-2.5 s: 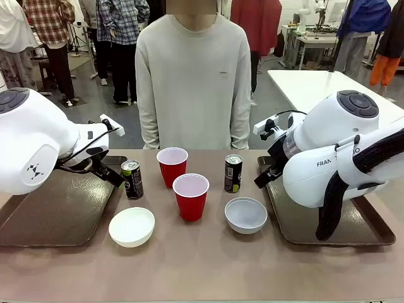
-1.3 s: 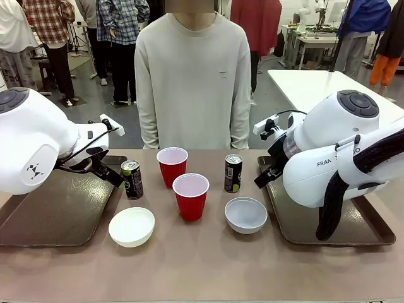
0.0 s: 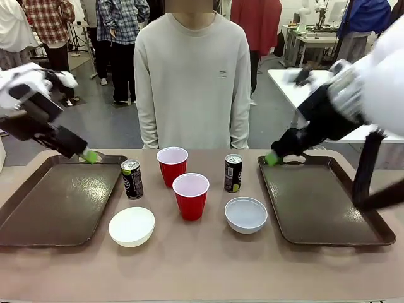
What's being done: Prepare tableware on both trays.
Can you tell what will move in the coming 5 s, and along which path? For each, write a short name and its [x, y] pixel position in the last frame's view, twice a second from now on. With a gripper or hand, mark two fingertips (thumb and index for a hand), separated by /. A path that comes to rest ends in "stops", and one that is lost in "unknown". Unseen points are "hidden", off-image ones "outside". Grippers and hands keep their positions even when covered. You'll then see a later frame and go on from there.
red plastic cup: [191, 196] [191, 196] [191, 196] [191, 196] [191, 196] [191, 196] [191, 195] [195, 177] [249, 139] [299, 154] [309, 163]
hand on the right: outside outside outside outside [215, 129]/[213, 140] [197, 162]/[207, 169] [192, 171]/[207, 183] [190, 164]/[210, 177] [237, 131]/[258, 135] [276, 144]/[295, 146] [276, 145]/[286, 148]
robot's left gripper: [94, 161]/[74, 156] [69, 134]/[71, 150] [59, 170]/[58, 188] [54, 172]/[50, 189] [54, 173]/[51, 189] [54, 173]/[51, 189] [88, 194]/[70, 195] [113, 224]/[92, 210] [126, 224]/[114, 217] [123, 225]/[119, 223] [120, 224]/[118, 224]
robot's right gripper: [294, 153]/[269, 161] [297, 132]/[290, 115] [301, 176]/[291, 157] [312, 184]/[300, 166] stops

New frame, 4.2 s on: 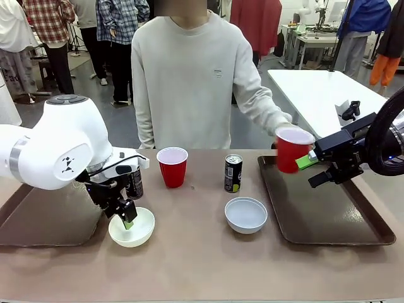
red plastic cup: [293, 149] [303, 158] [312, 166] stops
black drink can: [132, 179] [132, 179] [132, 179] [132, 179] [132, 179] [132, 179] [132, 179] [118, 155] [110, 145] [106, 141] [101, 138]
white bowl: [131, 227] [130, 223] [130, 220] [112, 198] [101, 184] [74, 176] [29, 203] [21, 209] [30, 201] [41, 193] [51, 184]
hand on the left: outside outside outside outside outside [137, 141]/[133, 149] [143, 169]/[129, 176] [126, 147]/[108, 159] [118, 136]/[100, 149] [115, 131]/[96, 143] [112, 126]/[92, 138]
hand on the right: [276, 143]/[300, 145] [276, 144]/[291, 147] [276, 146]/[282, 149] outside outside outside outside outside outside outside outside
robot's left gripper: [125, 225]/[117, 221] [122, 224]/[119, 222] [118, 223]/[117, 222] [92, 189]/[90, 189] [91, 188]/[90, 188] [55, 169]/[54, 169] [4, 204]/[2, 203] outside outside [5, 198]/[3, 198] [29, 185]/[27, 185]

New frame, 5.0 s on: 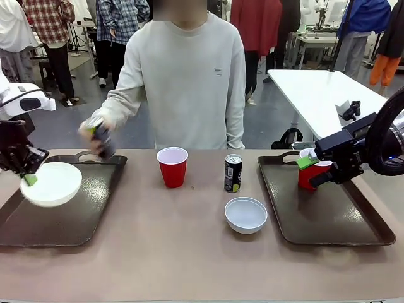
black drink can: [101, 138] [83, 158] [69, 175] stops
black drink can: [233, 174] [233, 174] [233, 174] [233, 174] [233, 174] [233, 174] [233, 174] [233, 174] [233, 174] [233, 173] [213, 128]
white bowl: [51, 184] [23, 203] [8, 214] [47, 191] [68, 196] [72, 208] [72, 215] stops
hand on the left: [112, 126]/[92, 138] [93, 137]/[81, 144] [78, 146]/[72, 150] outside outside outside outside outside outside outside outside
hand on the right: outside outside outside outside outside outside outside [218, 129]/[217, 138] [222, 163]/[234, 168] [221, 174]/[238, 181] [214, 123]/[207, 130]
robot's left gripper: [29, 185]/[27, 185] outside outside [28, 189]/[27, 188] [51, 198]/[49, 198] [60, 209]/[48, 209] [63, 212]/[47, 211] [68, 195]/[45, 197] [51, 133]/[48, 159] [29, 104]/[37, 138] [35, 108]/[40, 141]

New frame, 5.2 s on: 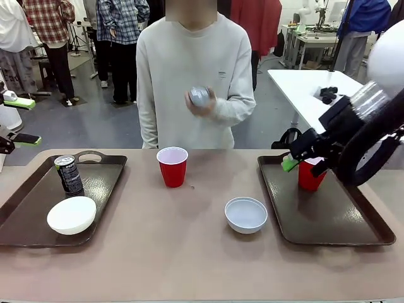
black drink can: [200, 98] [182, 54] [218, 108] [278, 164] [290, 175] [290, 175] [290, 175] hidden hidden hidden hidden
hand on the right: [210, 90]/[187, 96] [193, 51]/[169, 58] [217, 103]/[220, 110] [269, 163]/[288, 162] [279, 162]/[292, 158] outside outside outside outside outside outside
robot's right gripper: [311, 175]/[284, 168] [307, 189]/[275, 185] [320, 195]/[287, 194] outside/[366, 205] outside/[368, 207] outside/[364, 206] [320, 201]/[283, 202] [283, 200]/[248, 203] [281, 209]/[248, 213] [267, 211]/[241, 213] [259, 214]/[247, 215]

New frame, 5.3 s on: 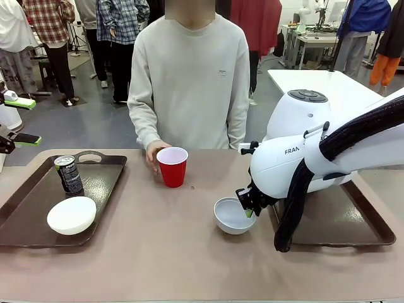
red plastic cup: [172, 167] [173, 167] [164, 163] [122, 152] [98, 161] stops
grey bowl: [235, 215] [232, 216] [236, 215] [235, 214] [231, 214] [227, 215] [227, 215] [251, 208] [289, 196] [327, 184] [325, 185]
hand on the left: [173, 148]/[152, 162] [177, 154]/[161, 167] [170, 152]/[152, 165] [139, 146]/[108, 155] [117, 159]/[81, 161] [112, 152]/[85, 150] outside outside outside outside outside
robot's right gripper: [253, 214]/[249, 215] [251, 218]/[251, 218] [254, 222]/[254, 222] [255, 222]/[250, 223] [255, 218]/[243, 220] [253, 215]/[241, 217] [248, 218]/[243, 219] [244, 214]/[243, 214] [294, 202]/[293, 203] [342, 183]/[341, 183] [342, 181]/[341, 181]

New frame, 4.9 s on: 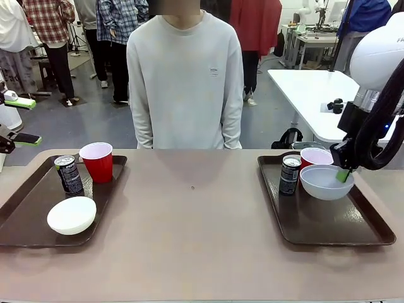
grey bowl: [326, 182] [318, 197] [313, 206] [312, 212] stops
robot's right gripper: [342, 181]/[341, 181] [331, 194]/[330, 194] [324, 204]/[323, 204] [331, 204]/[314, 208] [344, 184]/[323, 186] [335, 191]/[314, 188] [340, 187]/[318, 186] [339, 188]/[317, 187] [283, 177]/[269, 156] [272, 114]/[279, 82] [269, 125]/[271, 93]

